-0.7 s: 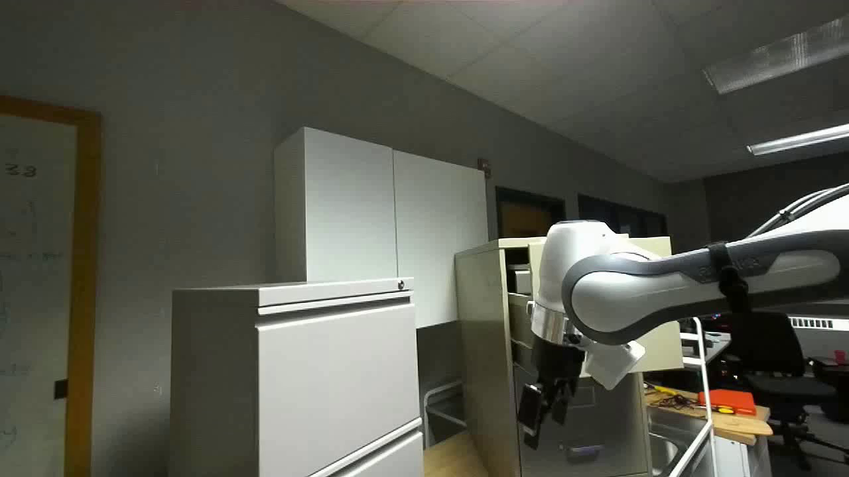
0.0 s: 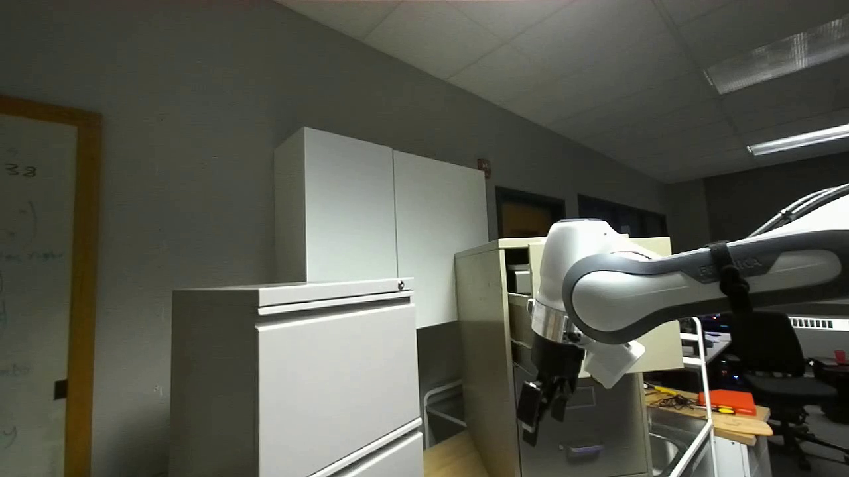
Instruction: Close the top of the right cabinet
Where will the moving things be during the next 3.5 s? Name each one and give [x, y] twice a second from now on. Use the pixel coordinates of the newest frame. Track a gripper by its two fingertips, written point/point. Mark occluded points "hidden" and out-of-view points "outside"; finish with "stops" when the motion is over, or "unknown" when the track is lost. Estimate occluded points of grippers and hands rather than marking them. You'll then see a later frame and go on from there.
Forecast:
beige filing cabinet drawer: [598, 309] [598, 309] [598, 309] [598, 309] [598, 309] [593, 307] [583, 304] [576, 302]
gripper: [557, 420]/[531, 442] [546, 390]/[527, 404] [562, 353]/[559, 354] [580, 324]/[580, 324] [561, 307]/[561, 307] [555, 305]/[555, 305] [543, 303]/[543, 303] [535, 301]/[535, 301]

